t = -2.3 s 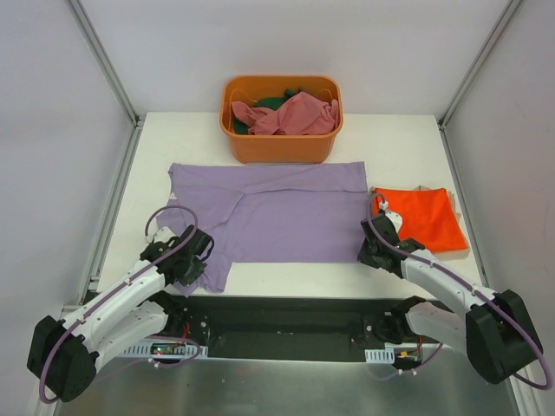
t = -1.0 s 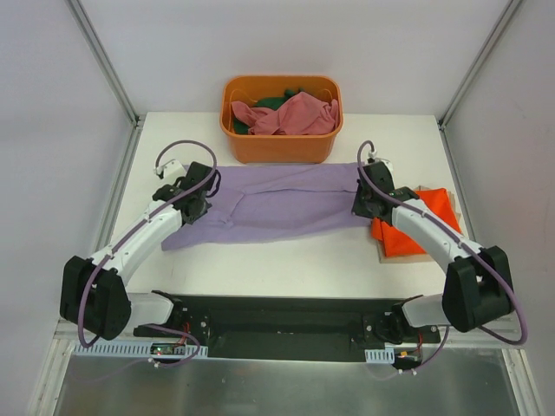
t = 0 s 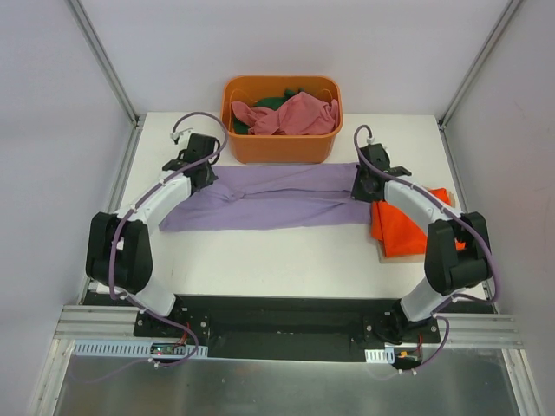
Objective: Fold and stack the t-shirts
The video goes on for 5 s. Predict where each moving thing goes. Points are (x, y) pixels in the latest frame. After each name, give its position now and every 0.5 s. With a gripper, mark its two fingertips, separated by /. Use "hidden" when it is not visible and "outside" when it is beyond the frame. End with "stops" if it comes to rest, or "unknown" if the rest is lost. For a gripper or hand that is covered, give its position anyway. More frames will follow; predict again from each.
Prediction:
purple t-shirt: (268, 198) (268, 198) (268, 198) (268, 198) (268, 198) (268, 198) (266, 199) (244, 201) (228, 200) (224, 196) (224, 196)
robot's left gripper: (204, 179)/(204, 179) (189, 172)/(213, 162) (207, 189)/(233, 178) (209, 192)/(234, 182) (187, 154)/(212, 144) (203, 204)/(227, 190) (196, 200)/(218, 184) (180, 164)/(197, 145) (179, 145)/(193, 126) (183, 139)/(197, 121) (216, 184)/(243, 178)
robot's right gripper: (358, 197)/(358, 197) (355, 184)/(365, 186) (327, 194)/(353, 197) (324, 208)/(349, 211) (329, 207)/(354, 211) (324, 185)/(348, 186) (316, 199)/(338, 199) (275, 251)/(293, 246) (253, 258)/(271, 254) (246, 261)/(263, 257) (280, 233)/(303, 228)

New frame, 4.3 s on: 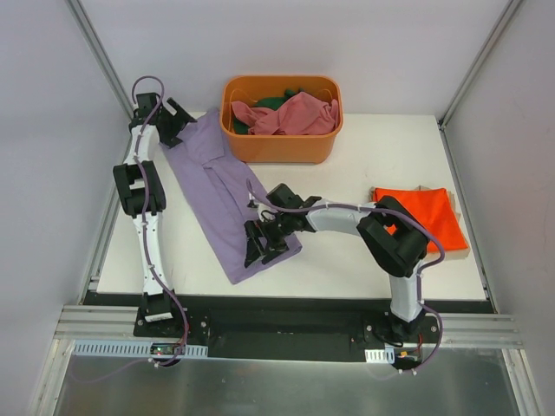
purple t-shirt: (224, 196) (224, 196) (224, 196) (224, 196) (224, 196) (224, 196) (229, 207) (237, 217) (234, 212) (225, 200) (221, 197)
robot's left gripper: (183, 138)/(196, 119) (185, 143)/(209, 128) (232, 267)/(256, 271) (231, 279)/(245, 280) (238, 279)/(239, 279) (238, 279)/(239, 279) (248, 296)/(248, 296) (275, 305)/(276, 305) (262, 277)/(262, 277) (221, 245)/(222, 244) (202, 228)/(202, 228)
robot's right gripper: (246, 265)/(263, 262) (259, 240)/(279, 232) (304, 237)/(328, 238) (297, 247)/(320, 248) (291, 247)/(312, 248) (295, 249)/(299, 249) (311, 255)/(311, 255) (334, 262)/(334, 262) (315, 241)/(315, 241) (275, 201)/(275, 201) (258, 183)/(258, 183)

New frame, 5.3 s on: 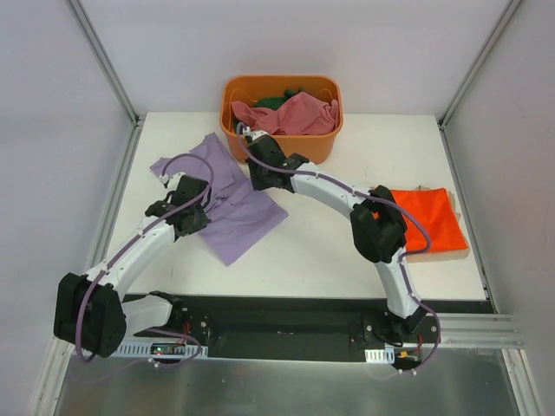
purple t-shirt: (220, 196) (220, 196) (220, 196) (220, 196) (220, 196) (220, 196) (220, 196) (220, 196) (220, 196) (221, 197) (257, 230)
robot's left gripper: (199, 224)/(200, 224) (195, 225)/(203, 221) (197, 224)/(224, 211) (219, 224)/(243, 213) (191, 193)/(216, 180) (205, 216)/(232, 206) (217, 269)/(235, 261) (228, 266)/(231, 264) (229, 260)/(230, 260) (233, 264)/(233, 264) (276, 289)/(276, 289)
robot's right gripper: (256, 184)/(256, 184) (250, 184)/(258, 182) (254, 199)/(278, 191) (247, 216)/(269, 209) (257, 214)/(278, 209) (285, 209)/(310, 205) (279, 214)/(302, 212) (273, 218)/(294, 219) (273, 215)/(290, 216) (287, 215)/(287, 215) (326, 236)/(326, 236)

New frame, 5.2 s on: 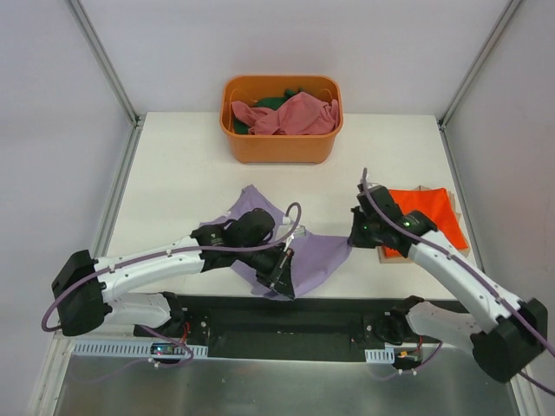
purple t-shirt: (275, 246) (293, 253) (281, 248) (273, 243) (265, 236) (258, 233) (259, 235) (267, 242) (271, 245) stops
robot's left gripper: (295, 297)/(296, 297) (304, 295)/(305, 295) (271, 257)/(272, 257) (239, 239)/(240, 239) (222, 236)/(222, 236) (199, 244)/(215, 234) (210, 249)/(227, 238) (231, 231)/(235, 229) (227, 239)/(240, 234) (241, 257)/(242, 257) (241, 252)/(246, 251)
robot's right gripper: (351, 242)/(351, 242) (368, 240)/(368, 240) (330, 215)/(330, 215) (299, 196)/(299, 196) (278, 186)/(278, 186) (251, 186)/(275, 182) (261, 222)/(284, 216) (277, 262)/(302, 256) (290, 235)/(318, 231) (293, 234)/(321, 231) (297, 239)/(325, 237)

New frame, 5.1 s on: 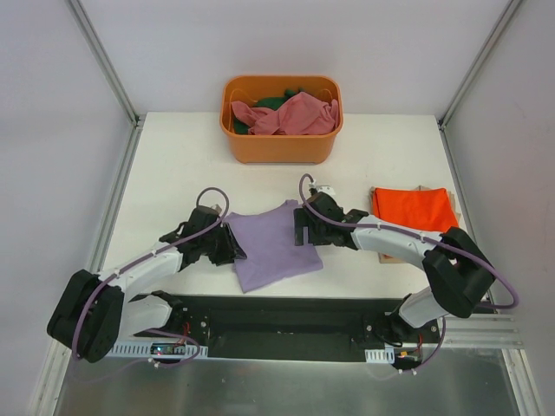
purple t-shirt: (272, 246) (271, 249) (271, 250) (271, 250) (271, 251) (270, 251) (269, 251) (271, 251) (271, 252) (274, 254) (300, 249)
robot's left gripper: (240, 258)/(246, 255) (239, 267)/(248, 262) (239, 280)/(245, 277) (246, 273)/(246, 273) (241, 285)/(243, 284) (235, 281)/(251, 273) (218, 283)/(232, 273) (219, 275)/(235, 265) (223, 264)/(237, 255) (233, 255)/(243, 250) (247, 251)/(259, 245)
robot's right gripper: (297, 239)/(325, 237) (298, 239)/(326, 237) (300, 242)/(328, 240) (300, 243)/(328, 241) (299, 244)/(327, 241) (279, 252)/(303, 238) (254, 268)/(276, 247) (293, 234)/(318, 223) (285, 241)/(307, 232) (284, 246)/(296, 240) (321, 238)/(322, 238)

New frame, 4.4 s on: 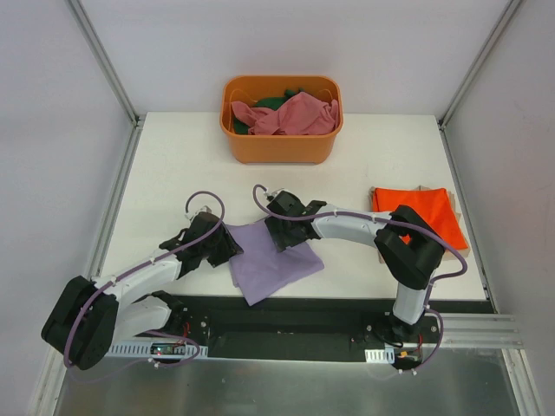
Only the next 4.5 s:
purple t-shirt: (271, 255) (293, 251) (343, 236) (380, 222) (395, 210) (405, 204) (408, 210) (414, 216) stops
robot's left gripper: (231, 256)/(241, 251) (245, 252)/(255, 246) (249, 250)/(270, 240) (249, 250)/(271, 240) (246, 251)/(268, 242) (245, 251)/(267, 242) (242, 250)/(264, 240) (241, 249)/(263, 239) (230, 251)/(254, 241) (198, 241)/(223, 231)
robot's right gripper: (281, 247)/(299, 238) (313, 239)/(314, 239) (361, 220)/(362, 220) (394, 208)/(394, 208) (403, 193)/(403, 193) (421, 186)/(421, 185) (432, 195)/(433, 195) (426, 198)/(458, 196) (401, 202)/(433, 208) (368, 220)/(394, 219)

